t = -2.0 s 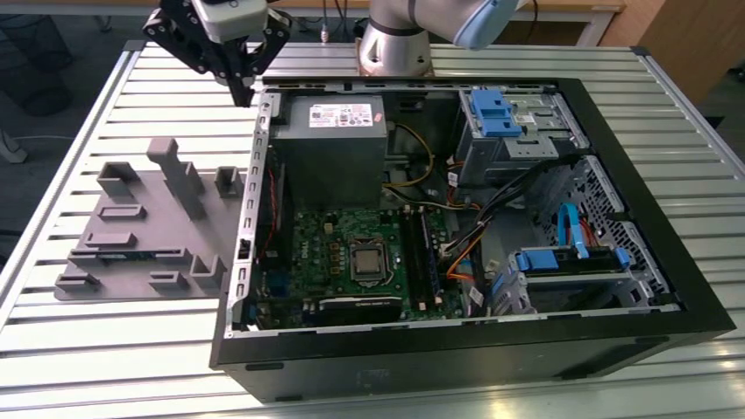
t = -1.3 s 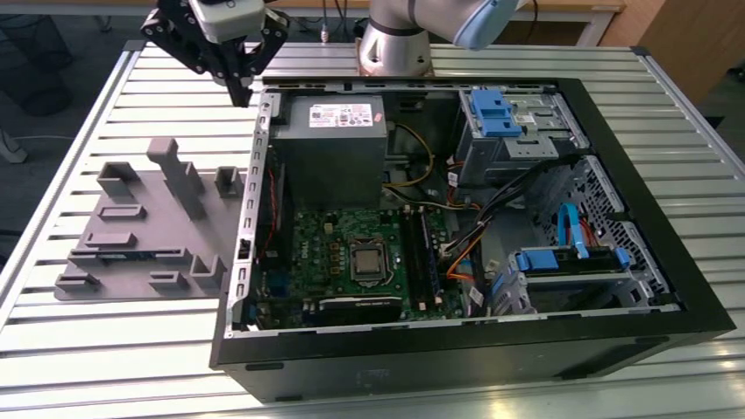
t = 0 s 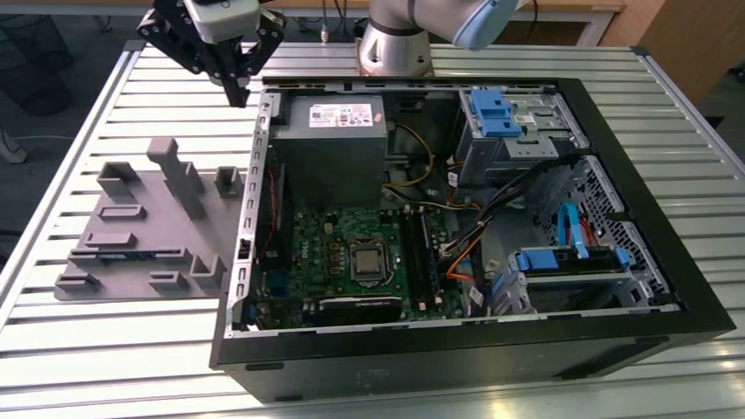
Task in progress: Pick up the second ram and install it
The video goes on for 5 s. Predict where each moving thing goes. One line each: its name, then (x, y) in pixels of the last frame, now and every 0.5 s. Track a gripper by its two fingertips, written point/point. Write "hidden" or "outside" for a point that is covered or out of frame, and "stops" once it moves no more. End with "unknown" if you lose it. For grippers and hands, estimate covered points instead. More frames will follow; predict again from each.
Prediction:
gripper: (243, 110)/(242, 110) (240, 110)/(239, 110) (237, 110)/(237, 110) (235, 110)/(235, 110) (235, 110)/(234, 110) (233, 110)/(233, 110) stops

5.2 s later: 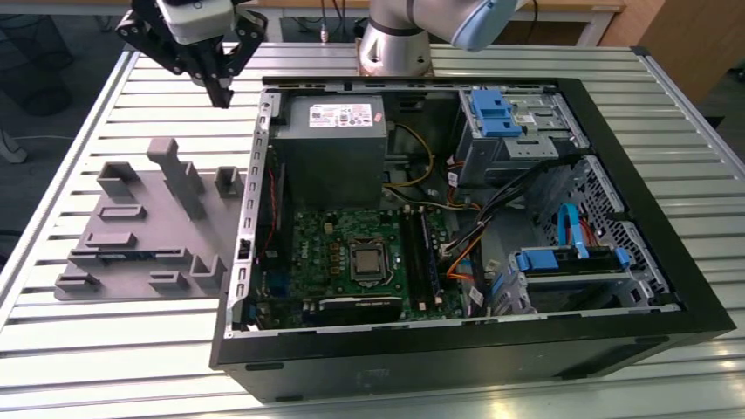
gripper: (227, 110)/(226, 110) (225, 110)/(225, 110) (224, 111)/(224, 111) (223, 111)/(223, 111) (222, 111)/(221, 111) (219, 111)/(218, 111) (213, 111)/(212, 111) (212, 111)/(211, 111) (211, 111)/(211, 111) stops

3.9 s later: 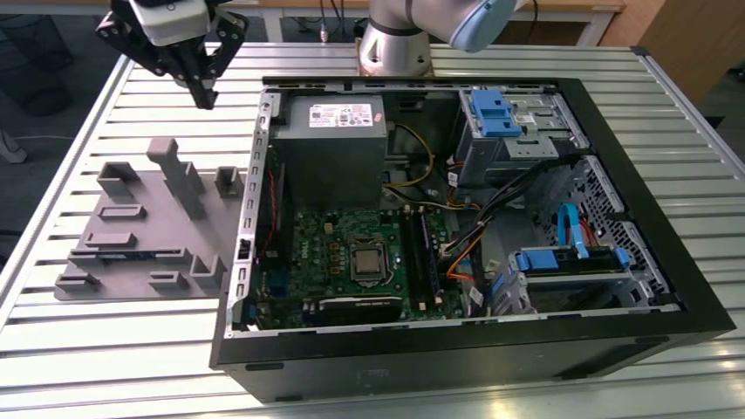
gripper: (211, 111)/(211, 111) (210, 111)/(210, 111) (207, 112)/(206, 111) (205, 112)/(204, 112) (203, 112)/(203, 112) (202, 112)/(202, 112) (201, 112)/(200, 112) (200, 112)/(199, 112) stops

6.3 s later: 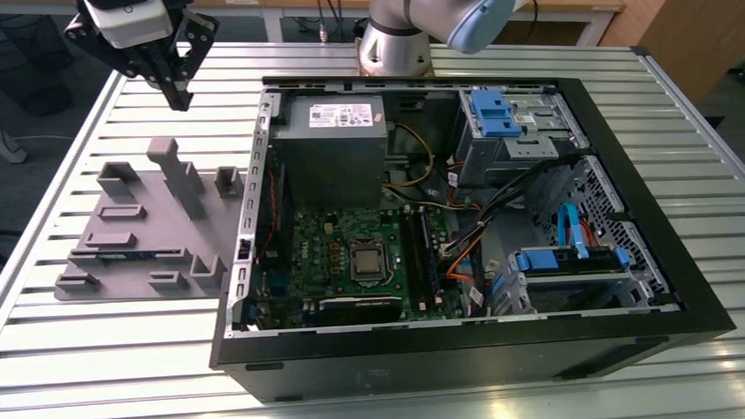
gripper: (187, 113)/(186, 113) (184, 113)/(184, 113) (181, 113)/(181, 113) (179, 113)/(179, 113) (176, 113)/(176, 113) (174, 114)/(173, 113) (172, 114)/(171, 114) (169, 114)/(169, 114) (167, 114)/(166, 114) stops

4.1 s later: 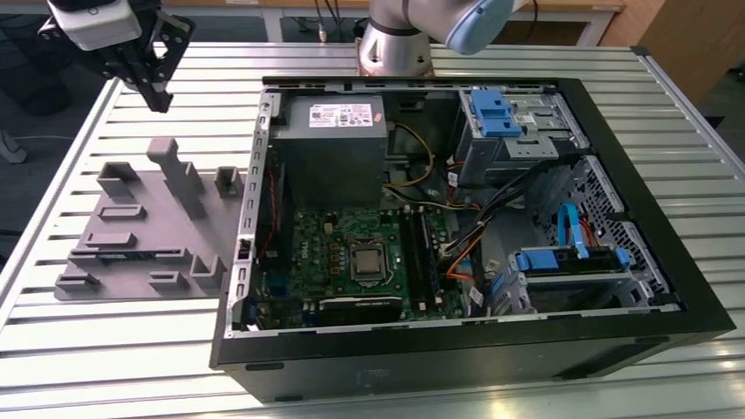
gripper: (167, 114)/(166, 114) (164, 114)/(163, 114) (161, 114)/(161, 114) (159, 114)/(158, 114) (156, 114)/(156, 114) (154, 114)/(153, 114) (151, 115)/(151, 115) (148, 115)/(147, 115) (143, 115)/(142, 115) (138, 115)/(137, 115) (134, 115)/(133, 115)

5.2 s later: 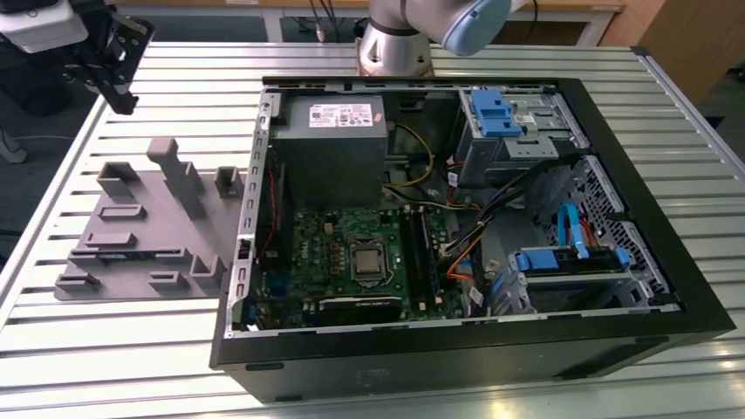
gripper: (132, 116)/(131, 116) (128, 116)/(127, 116) (123, 116)/(123, 116) (119, 116)/(119, 116) (115, 116)/(115, 116) (111, 116)/(111, 116) (108, 117)/(107, 116) (105, 117)/(105, 117) (103, 117)/(103, 117) (100, 117)/(99, 117) (96, 117)/(96, 117)

